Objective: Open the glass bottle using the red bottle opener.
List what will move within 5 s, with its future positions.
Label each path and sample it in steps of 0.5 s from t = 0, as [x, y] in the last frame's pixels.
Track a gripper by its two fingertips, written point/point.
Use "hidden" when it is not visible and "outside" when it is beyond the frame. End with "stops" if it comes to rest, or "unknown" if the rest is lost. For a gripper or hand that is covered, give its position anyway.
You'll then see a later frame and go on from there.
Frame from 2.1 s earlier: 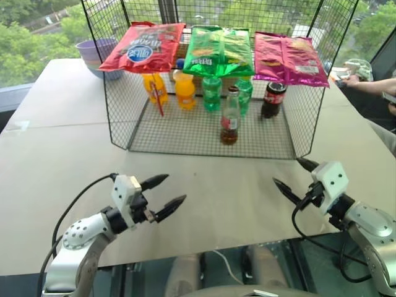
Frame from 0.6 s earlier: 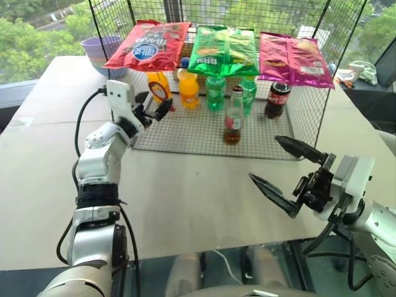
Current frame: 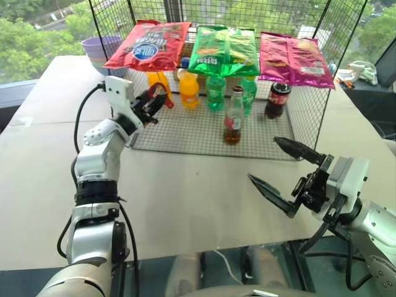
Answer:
red bottle opener: [160, 95] [160, 97] [165, 100] [171, 110] [180, 130] [200, 139] [210, 144] [212, 148] [213, 152] [227, 150] [255, 143]
left gripper: [157, 87]/[167, 94] [162, 95]/[164, 97] [167, 98]/[170, 99] [173, 107]/[175, 109] [182, 127]/[184, 128] [203, 136]/[205, 138] [213, 140]/[216, 143] [216, 144]/[219, 146] [215, 144]/[219, 148] [209, 130]/[220, 141] [209, 114]/[225, 129]
right gripper: [273, 138]/[247, 174] [275, 139]/[249, 171] [274, 141]/[249, 170] [265, 147]/[243, 176] [247, 148]/[230, 174] [228, 148]/[216, 165] [218, 152]/[208, 164] [216, 153]/[208, 163] [213, 157]/[209, 163] [227, 156]/[223, 161] [255, 148]/[251, 152]

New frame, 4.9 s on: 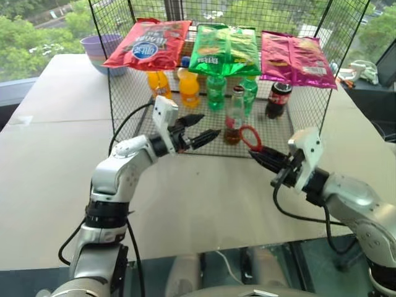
red bottle opener: [253, 142] [264, 147] [272, 148] [274, 147] [268, 147] [266, 145] [266, 142] [244, 129] [246, 127] [242, 130] [229, 136]
glass cola bottle: [235, 117] [235, 117] [236, 115] [220, 131] [218, 154] [218, 159] stops
red bottle cap: [238, 88] [239, 88] [239, 85] [218, 100] [218, 129] [219, 134] stops
left gripper: [205, 115]/[221, 131] [226, 108]/[241, 124] [236, 106]/[248, 119] [218, 121]/[231, 139] [218, 137]/[232, 160] [217, 137]/[230, 162] [220, 137]/[235, 162] [220, 142]/[232, 159] stops
right gripper: [253, 147]/[249, 152] [263, 151]/[259, 155] [270, 153]/[266, 157] [273, 151]/[269, 155] [268, 151]/[263, 155] [265, 148]/[261, 153] [266, 146]/[262, 150] [247, 130]/[244, 135] [250, 126]/[246, 130] [246, 127]/[242, 131] [235, 130]/[231, 135]

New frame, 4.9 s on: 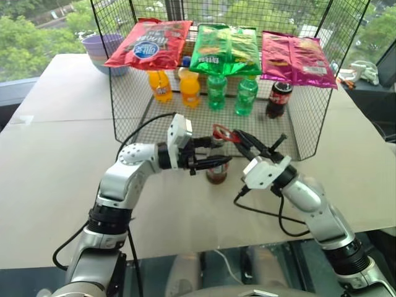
red bottle opener: [229, 135] [228, 136] [230, 136] [232, 135] [237, 118] [259, 123] [257, 160] [255, 172] [255, 177] [256, 180] [257, 180]
left gripper: [220, 142]/[233, 158] [220, 142]/[232, 158] [221, 142]/[233, 158] [223, 143]/[235, 160] [221, 143]/[234, 160] [220, 143]/[232, 160] [220, 144]/[233, 161] [218, 141]/[231, 162] [214, 138]/[228, 163] [198, 138]/[213, 161] [148, 143]/[168, 156]
right gripper: [235, 130]/[231, 135] [235, 130]/[231, 135] [236, 128]/[235, 135] [237, 124]/[237, 130] [243, 110]/[242, 116] [263, 124]/[261, 128] [258, 166]/[254, 169] [262, 167]/[251, 176] [270, 157]/[252, 174] [280, 153]/[257, 174] [307, 166]/[282, 187]

